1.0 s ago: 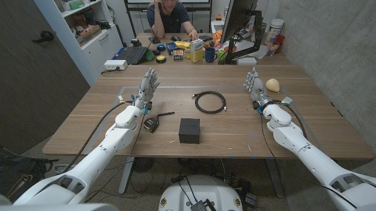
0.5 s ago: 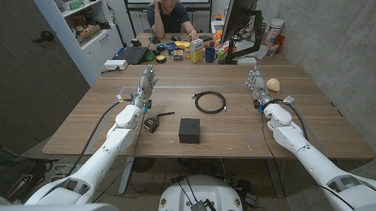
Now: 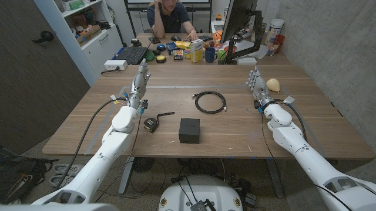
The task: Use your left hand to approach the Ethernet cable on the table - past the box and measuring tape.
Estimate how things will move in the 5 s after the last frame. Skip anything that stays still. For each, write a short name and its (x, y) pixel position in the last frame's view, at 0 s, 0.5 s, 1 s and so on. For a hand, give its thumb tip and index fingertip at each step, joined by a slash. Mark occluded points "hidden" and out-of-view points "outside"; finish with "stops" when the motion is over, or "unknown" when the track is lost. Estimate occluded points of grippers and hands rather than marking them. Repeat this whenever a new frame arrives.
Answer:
left robot hand: (150, 74)/(145, 60) (146, 68)/(142, 54) (143, 61)/(139, 49) (152, 57)/(148, 43) (165, 54)/(160, 37) (176, 53)/(173, 34) (187, 55)/(186, 34) (199, 60)/(200, 40) (208, 68)/(210, 49) (212, 77)/(216, 59) (214, 84)/(219, 68)
right robot hand: (257, 66)/(251, 72) (258, 67)/(252, 72) (258, 67)/(252, 73) (260, 68)/(254, 73) (262, 69)/(256, 74) (265, 69)/(258, 75) (266, 70)/(259, 76) stops

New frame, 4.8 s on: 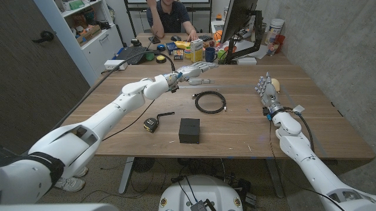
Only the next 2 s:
left robot hand: (213, 81)/(218, 66) (215, 87)/(219, 73) (216, 93)/(221, 80) (216, 95)/(221, 84) (216, 97)/(222, 88)

